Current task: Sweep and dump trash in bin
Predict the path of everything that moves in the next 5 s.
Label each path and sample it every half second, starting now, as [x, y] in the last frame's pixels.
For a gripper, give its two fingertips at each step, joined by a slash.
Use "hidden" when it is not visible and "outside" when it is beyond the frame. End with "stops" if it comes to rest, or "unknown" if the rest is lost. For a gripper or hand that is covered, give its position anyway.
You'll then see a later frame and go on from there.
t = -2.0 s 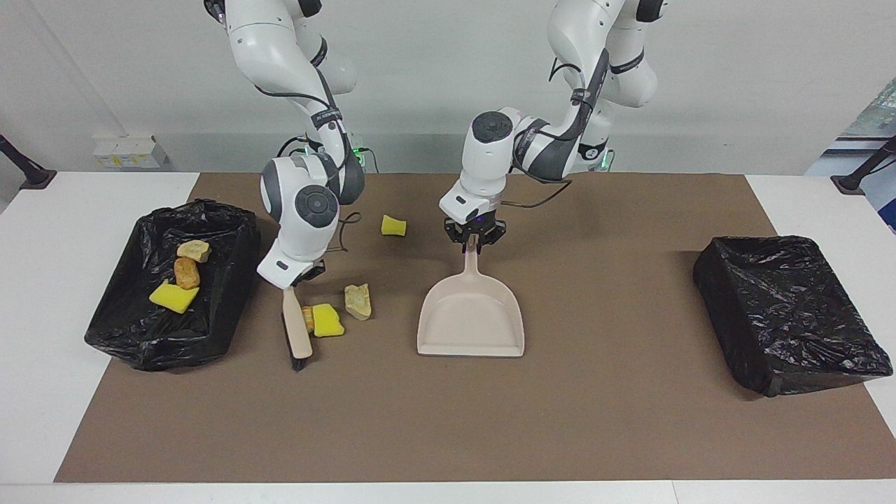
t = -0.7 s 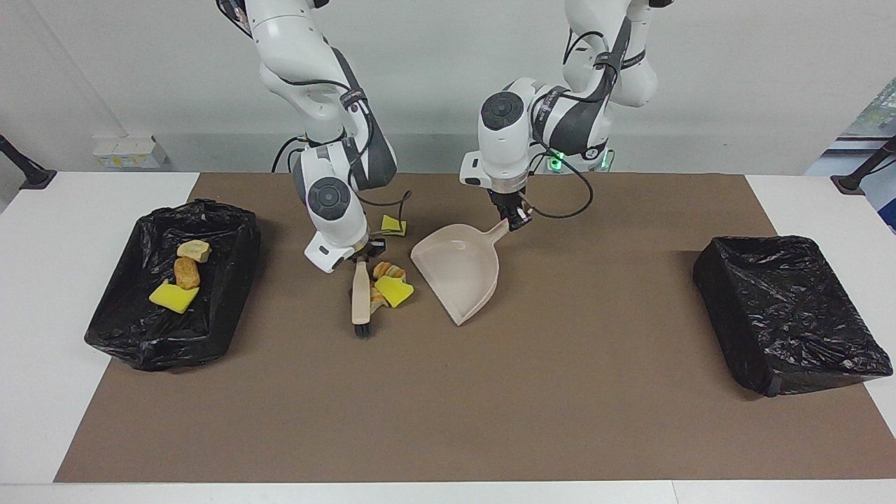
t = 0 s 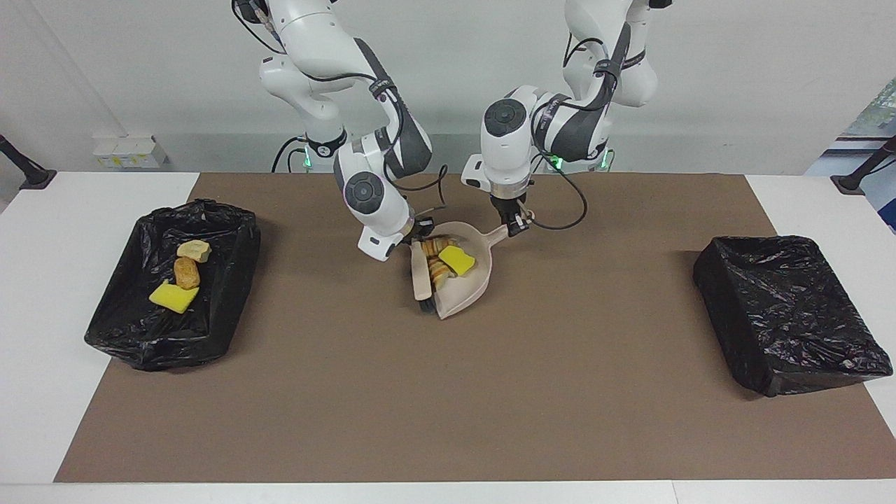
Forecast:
beige hand brush: [420, 270] [396, 259] [375, 239] [365, 210] [379, 213] [411, 224] [409, 230] [394, 234] [386, 234] [403, 224] [432, 212]
beige dustpan: [461, 265] [461, 261] [462, 248] [459, 229] [453, 232] [452, 232] [454, 239] [457, 246] [480, 250] [554, 251] [659, 257]
large yellow sponge: [456, 259] [468, 256] [474, 243] [469, 225] [464, 228] [467, 230] [459, 237] [457, 243] [480, 247] [557, 247] [664, 249]
small yellow sponge: hidden hidden [393, 225] [393, 225] [399, 228] [430, 236] [433, 244] [431, 250] [451, 252] [524, 251] [627, 255]
striped bread piece: [437, 246] [443, 243] [447, 231] [444, 212] [439, 215] [440, 217] [440, 223] [440, 229] [463, 232] [534, 231] [631, 234]
pale bread piece: [440, 270] [450, 267] [456, 254] [451, 236] [446, 238] [453, 244] [451, 255] [451, 262] [474, 266] [550, 269] [662, 274]
robot's left gripper: [506, 226]/[512, 235] [506, 228]/[512, 238] [518, 210]/[523, 220] [511, 198]/[514, 208] [505, 205]/[509, 214] [505, 206]/[508, 215] [507, 213]/[510, 223] [508, 220]/[511, 229] [534, 227]/[538, 237] [619, 225]/[624, 236] [728, 218]/[738, 228]
robot's right gripper: [411, 242]/[420, 240] [396, 233]/[405, 230] [372, 205]/[381, 204] [360, 176]/[369, 175] [371, 182]/[381, 182] [408, 196]/[417, 195] [408, 202]/[416, 200] [385, 206]/[394, 204] [377, 204]/[387, 203] [391, 199]/[400, 198] [428, 179]/[437, 178]

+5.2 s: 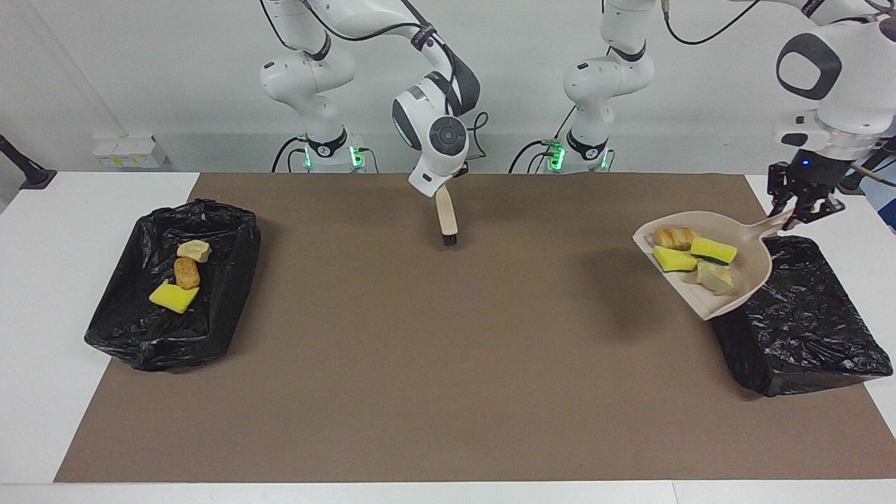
beige dustpan: [708, 260] [805, 276] [836, 280] [849, 273] [852, 263] [810, 261] [695, 282] [585, 309] [514, 320] [470, 315] [450, 315]
large yellow sponge: [714, 251] [806, 263] [811, 264] [790, 301] [777, 339] stops
small yellow sponge: [675, 259] [763, 274] [773, 279] [774, 282] [781, 288] stops
striped bread piece: [675, 238] [763, 253] [793, 254] [792, 255] [769, 259] [753, 259] hidden [753, 259] stops
pale bread piece: [715, 277] [809, 291] [814, 291] [805, 304] [796, 320] stops
robot's left gripper: [777, 217]/[789, 227] [886, 221]/outside outside outside outside outside [760, 231]/[771, 243] [610, 247]/[622, 254] [511, 253]/[524, 256] [461, 250]/[473, 251] [442, 257]/[454, 257]
robot's right gripper: [435, 180]/[444, 179] [437, 181]/[453, 180] [412, 179]/[447, 175] [346, 198]/[385, 193] [286, 204]/[329, 199] [261, 210]/[307, 206] [209, 209]/[258, 211] [204, 202]/[253, 205] stops

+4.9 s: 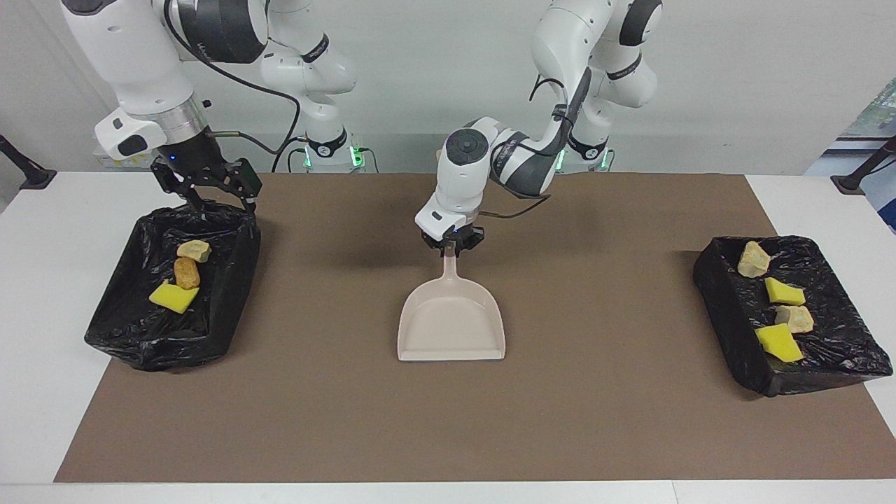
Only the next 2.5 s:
robot's left gripper: [443, 255]/[456, 255] [439, 256]/[466, 257] [502, 237]/[542, 238] [613, 198]/[657, 203] [653, 158]/[702, 163] [665, 163]/[716, 168]

